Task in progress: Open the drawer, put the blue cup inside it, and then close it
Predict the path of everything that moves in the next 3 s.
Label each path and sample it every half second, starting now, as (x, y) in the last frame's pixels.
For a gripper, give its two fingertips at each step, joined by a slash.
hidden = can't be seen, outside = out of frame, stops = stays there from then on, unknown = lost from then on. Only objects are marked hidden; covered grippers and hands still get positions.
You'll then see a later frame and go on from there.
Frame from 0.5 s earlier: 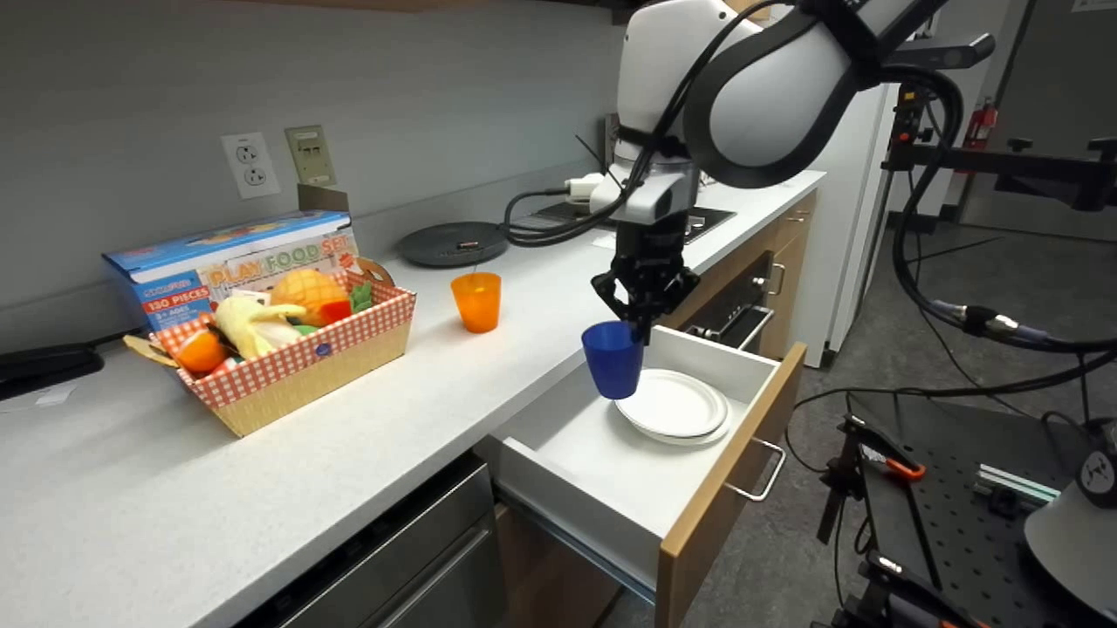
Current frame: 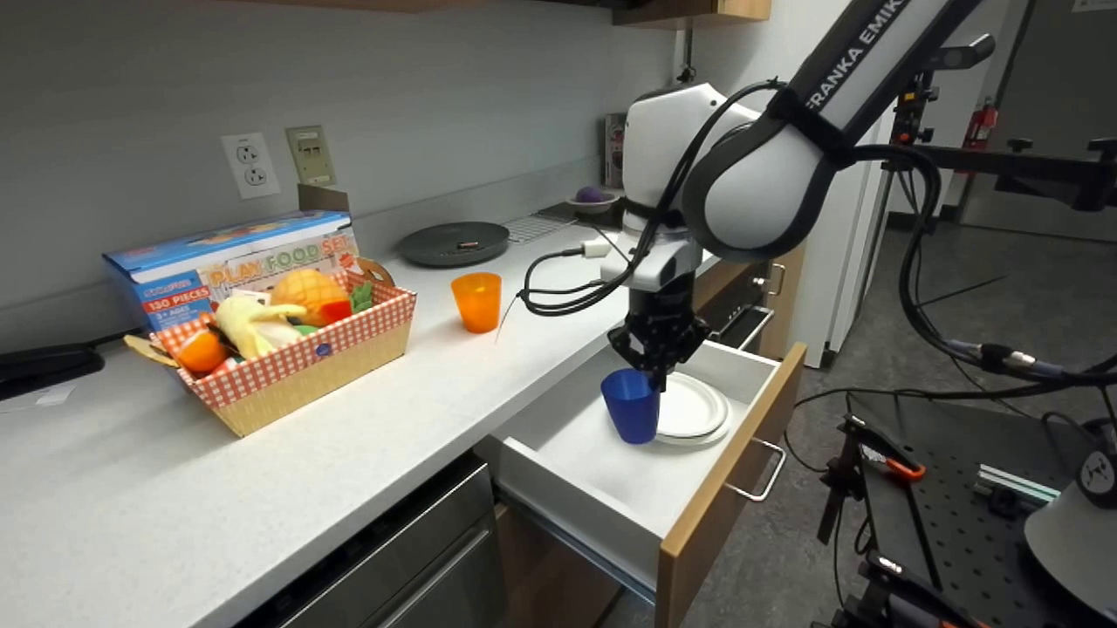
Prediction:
blue plastic cup: (632, 405) (622, 428) (613, 442) (605, 444) stops
gripper: (655, 386)/(657, 386) (636, 416)/(638, 415) (612, 413)/(639, 412) (594, 404)/(651, 403) (609, 390)/(671, 384) (652, 391)/(717, 376) (710, 454)/(768, 426)

